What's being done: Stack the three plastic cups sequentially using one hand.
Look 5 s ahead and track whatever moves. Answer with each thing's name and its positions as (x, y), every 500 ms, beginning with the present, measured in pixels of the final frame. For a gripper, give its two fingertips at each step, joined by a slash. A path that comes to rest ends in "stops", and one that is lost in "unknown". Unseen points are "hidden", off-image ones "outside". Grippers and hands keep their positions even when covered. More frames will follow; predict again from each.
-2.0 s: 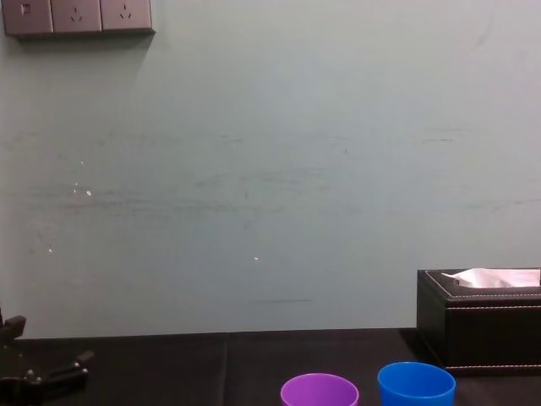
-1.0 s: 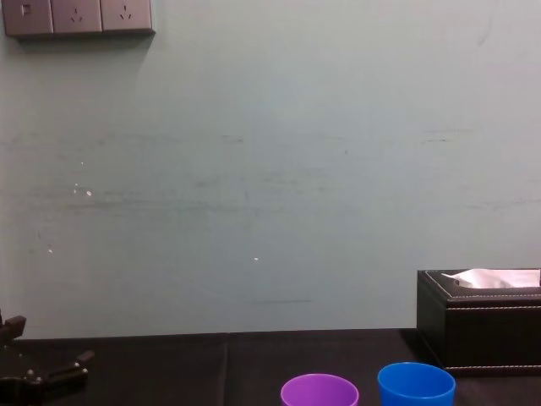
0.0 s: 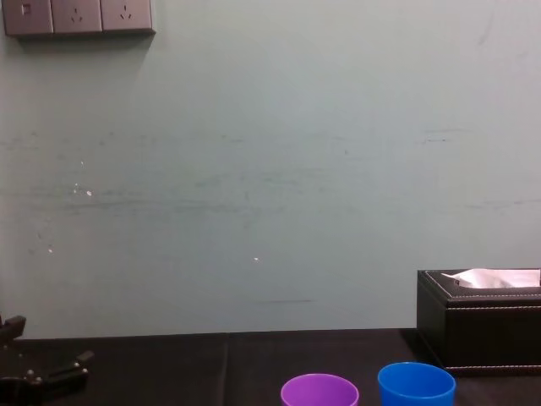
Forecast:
yellow plastic cup: hidden (469, 368) (403, 321) (346, 310) (322, 320) (318, 331) (317, 339) (317, 347) (317, 360) (317, 376) (321, 392)
right gripper: outside (415, 347)/(472, 324) (360, 321)/(412, 300) (307, 310)/(355, 291) (284, 320)/(331, 301) (281, 331)/(328, 311) (281, 339)/(327, 319) (281, 348)/(327, 327) (279, 353)/(328, 331) (276, 356)/(331, 332) (276, 353)/(338, 327)

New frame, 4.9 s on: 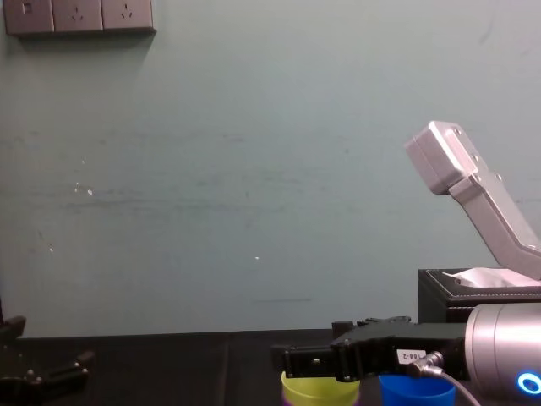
right gripper: (274, 358)/(336, 332) (285, 332)/(347, 307) (385, 361)/(451, 326) (522, 401)/(539, 372) outside outside (410, 404)/(473, 404) (399, 404)/(462, 404) (389, 404)/(451, 402) (383, 404)/(443, 401) (384, 404)/(439, 403)

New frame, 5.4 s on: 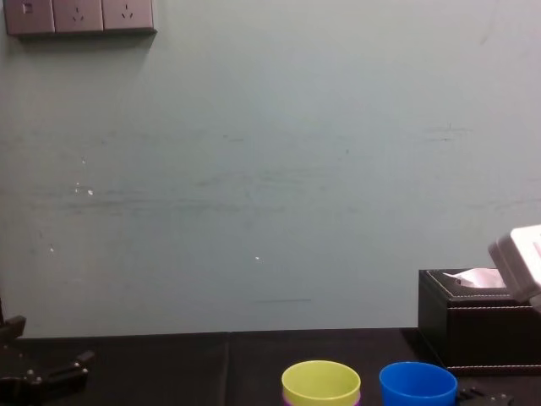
blue plastic cup: (418, 390) (421, 387) (414, 358) (382, 299) (353, 304) (332, 318) (322, 333) (316, 344) (314, 354) (315, 363) (318, 376)
right gripper: (385, 404)/(435, 403) (386, 404)/(437, 400) (378, 364)/(429, 341) (344, 297)/(394, 279) (314, 302)/(364, 282) (293, 317)/(342, 295) (284, 333)/(333, 309) (279, 346)/(327, 321) (277, 358)/(325, 332) (277, 361)/(327, 334) (275, 360)/(332, 329)

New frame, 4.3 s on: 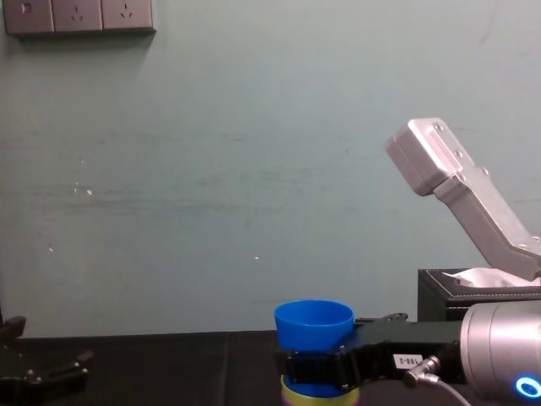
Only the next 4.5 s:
blue plastic cup: (314, 357) (317, 371) (320, 385) stops
right gripper: (277, 362)/(325, 336) (276, 360)/(330, 331) (274, 359)/(335, 327) (322, 290)/(388, 272) (393, 365)/(463, 340) (397, 375)/(466, 349) (400, 384)/(469, 358) stops

